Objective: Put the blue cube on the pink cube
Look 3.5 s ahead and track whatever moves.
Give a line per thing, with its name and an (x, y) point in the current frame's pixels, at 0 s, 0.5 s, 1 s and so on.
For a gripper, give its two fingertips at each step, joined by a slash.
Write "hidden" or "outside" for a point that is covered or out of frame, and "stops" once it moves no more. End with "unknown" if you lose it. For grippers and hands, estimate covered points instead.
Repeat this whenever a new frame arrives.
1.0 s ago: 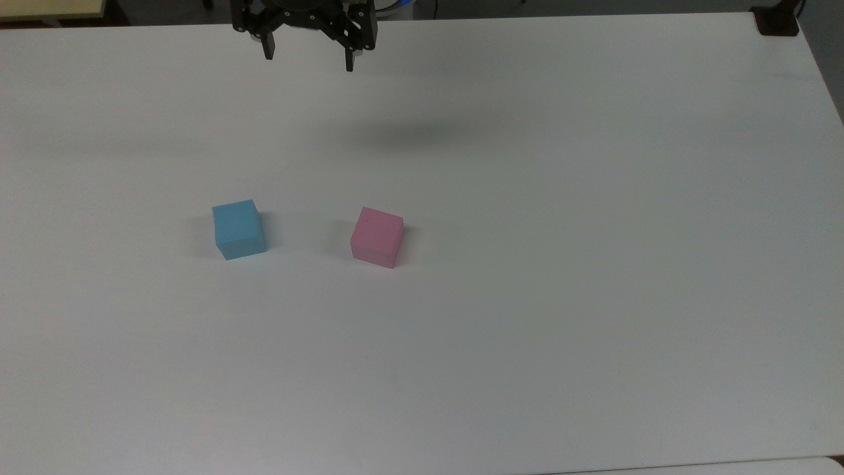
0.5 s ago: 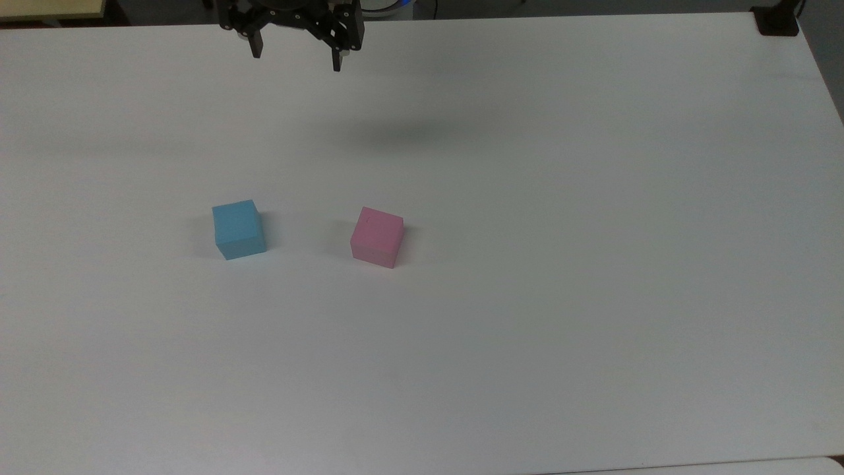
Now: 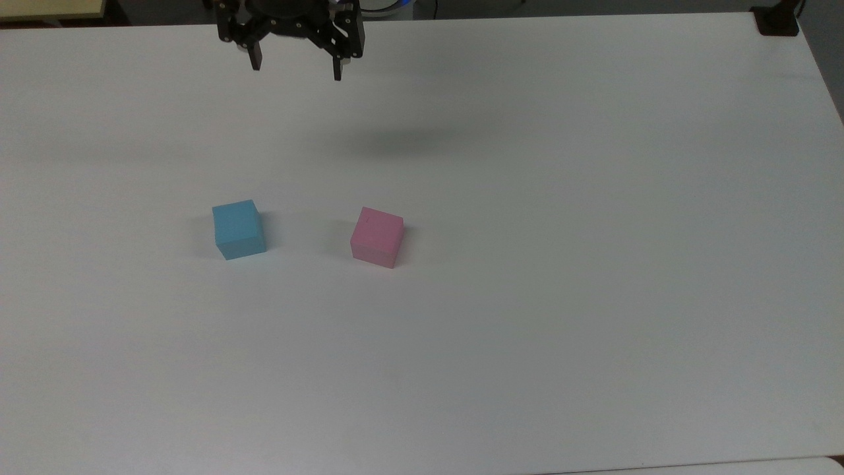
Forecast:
blue cube: (239, 230) (239, 230) (239, 230) (237, 230) (277, 224) (374, 222) (384, 222) (385, 219)
black robot gripper: (256, 69)/(338, 79) (209, 136)/(289, 136) (189, 210)/(257, 208) (208, 226)/(257, 223) (253, 222)/(300, 219) (349, 219)/(396, 214) (359, 220)/(406, 213) (340, 206)/(409, 202)

